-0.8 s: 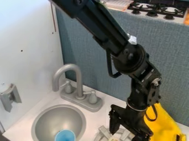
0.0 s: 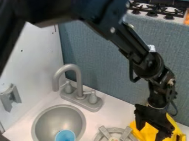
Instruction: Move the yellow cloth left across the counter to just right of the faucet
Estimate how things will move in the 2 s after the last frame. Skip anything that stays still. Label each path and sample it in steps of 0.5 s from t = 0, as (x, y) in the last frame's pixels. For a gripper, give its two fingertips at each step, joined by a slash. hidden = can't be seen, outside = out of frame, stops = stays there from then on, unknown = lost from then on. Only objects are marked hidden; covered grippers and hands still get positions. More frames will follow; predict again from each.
yellow cloth: (157, 126) (157, 126) (151, 123) (122, 112) (110, 113)
black robot gripper: (139, 130)/(157, 140) (147, 130)/(164, 140) (142, 125)/(158, 134) (111, 113)/(127, 118) (98, 113)/(114, 119)

